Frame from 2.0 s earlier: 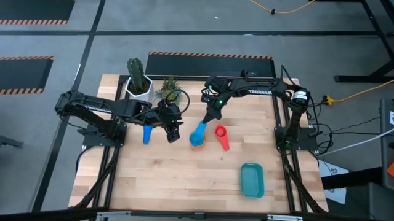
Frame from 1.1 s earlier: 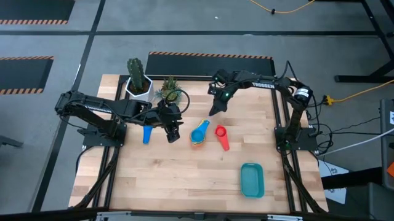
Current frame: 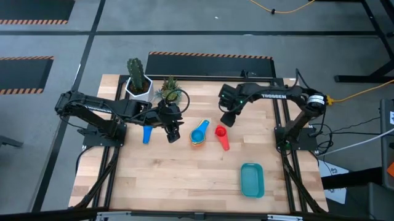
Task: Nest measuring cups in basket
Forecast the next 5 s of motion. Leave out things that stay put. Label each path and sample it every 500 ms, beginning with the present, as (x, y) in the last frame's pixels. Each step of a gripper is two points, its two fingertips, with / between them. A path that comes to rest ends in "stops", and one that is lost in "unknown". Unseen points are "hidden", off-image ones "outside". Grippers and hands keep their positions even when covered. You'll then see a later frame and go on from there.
red measuring cup: (222, 137) (222, 137) (222, 137) (223, 136) (224, 133) (213, 122) (207, 129) (205, 131) (204, 133) stops
robot's left gripper: (183, 119)/(184, 123) (183, 119)/(184, 123) (183, 119)/(184, 123) (183, 119)/(184, 122) (173, 116)/(174, 119) (169, 125)/(169, 129) stops
robot's right gripper: (227, 121)/(229, 117) (224, 128)/(226, 124) (224, 130)/(226, 127) (223, 129)/(224, 128) (223, 126)/(223, 126) (208, 115)/(208, 115) (200, 125)/(200, 124) (199, 128)/(199, 128) (198, 128)/(197, 127) (204, 130)/(202, 127) (216, 151)/(213, 148)

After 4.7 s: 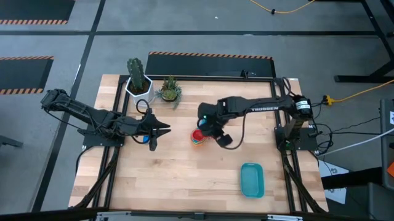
robot's left gripper: (171, 127)/(171, 130) (171, 127)/(171, 130) (171, 127)/(171, 130) (171, 127)/(171, 130) (171, 127)/(171, 130) (172, 117)/(174, 123) (169, 120)/(170, 127) (154, 136)/(154, 143) (148, 142)/(147, 148) (145, 139)/(145, 145) (146, 137)/(146, 143)
robot's right gripper: (210, 139)/(207, 136) (217, 149)/(215, 146) (211, 129)/(210, 126) (211, 124)/(210, 121) (221, 119)/(220, 115) (226, 124)/(226, 121) (223, 127)/(223, 124) stops

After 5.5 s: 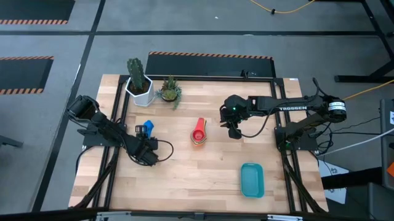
dark blue measuring cup: (147, 131) (148, 130) (156, 132) (176, 140) (187, 137) (196, 134) stops
robot's left gripper: (145, 137)/(145, 142) (147, 139)/(147, 141) (156, 143)/(156, 143) (175, 150)/(175, 150) (188, 143)/(188, 143) (194, 134)/(194, 134) (194, 128)/(194, 128) stops
robot's right gripper: (221, 126)/(221, 123) (221, 126)/(221, 123) (221, 126)/(221, 123) (225, 123)/(225, 119) (221, 121)/(221, 117) (220, 124)/(220, 120) (220, 124)/(220, 120) (220, 124)/(220, 120) (220, 124)/(220, 120) (220, 124)/(220, 120) (213, 133)/(212, 129)

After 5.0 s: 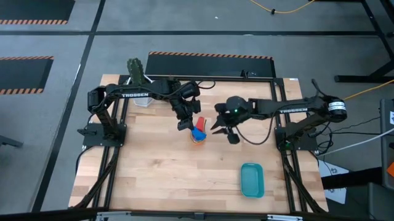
robot's left gripper: (193, 129)/(193, 130) (193, 129)/(193, 130) (194, 129)/(194, 129) (194, 128)/(194, 129) (194, 127)/(194, 129) (185, 118)/(185, 120) (181, 118)/(181, 120) (181, 121)/(181, 123) (181, 120)/(181, 122) (181, 121)/(181, 123) (182, 130)/(182, 131)
robot's right gripper: (213, 133)/(212, 129) (206, 135)/(205, 132) (201, 133)/(201, 129) (197, 134)/(197, 131) (197, 132)/(197, 132) (195, 131)/(195, 130) (194, 128)/(194, 128) (194, 124)/(194, 124) (194, 124)/(194, 122) (197, 116)/(197, 114) (205, 120)/(205, 118)

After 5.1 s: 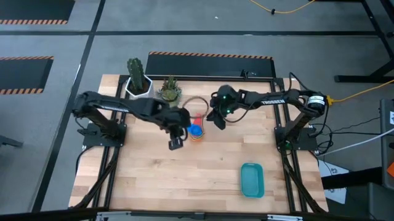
red measuring cup: (197, 126) (197, 126) (197, 126) (198, 126) (199, 126) (199, 127) (201, 130) (201, 139) stops
dark blue measuring cup: (193, 129) (194, 128) (196, 128) (198, 127) (199, 126) (199, 126) (201, 129) (202, 139) stops
light blue measuring cup: (197, 128) (197, 128) (197, 128) (198, 128) (198, 128) (199, 128) (200, 131) (201, 139) stops
yellow measuring cup: (197, 130) (197, 130) (197, 130) (197, 130) (198, 130) (198, 130) (200, 132) (201, 139) stops
orange measuring cup: (196, 131) (196, 131) (196, 131) (197, 131) (198, 131) (198, 131) (199, 133) (200, 140) stops
robot's left gripper: (183, 133)/(183, 134) (185, 140)/(186, 141) (186, 125)/(187, 126) (199, 120)/(199, 120) (191, 116)/(191, 116) (194, 117)/(194, 117) (204, 125)/(204, 125) (210, 140)/(210, 140) (212, 138)/(212, 138) (197, 156)/(197, 156) (198, 157)/(198, 158)
robot's right gripper: (207, 120)/(207, 118) (210, 117)/(211, 115) (210, 117)/(211, 115) (211, 117)/(211, 115) (213, 123)/(214, 121) (231, 118)/(232, 116) (244, 113)/(245, 110) (238, 120)/(239, 117) (232, 126)/(233, 123) (224, 126)/(224, 124) (216, 134)/(216, 131)

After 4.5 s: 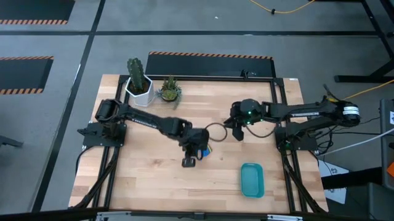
robot's left gripper: (197, 156)/(197, 156) (198, 157)/(198, 158) (200, 153)/(200, 154) (203, 149)/(203, 149) (201, 156)/(201, 156) (204, 151)/(204, 151) (205, 152)/(205, 152) (200, 149)/(200, 149) (185, 130)/(185, 130) (177, 130)/(177, 130) (175, 130)/(175, 131)
robot's right gripper: (224, 126)/(224, 124) (216, 134)/(216, 131) (212, 137)/(213, 135) (210, 142)/(210, 140) (210, 142)/(210, 140) (210, 143)/(210, 141) (210, 144)/(211, 142) (214, 136)/(214, 133) (213, 132)/(213, 130) stops

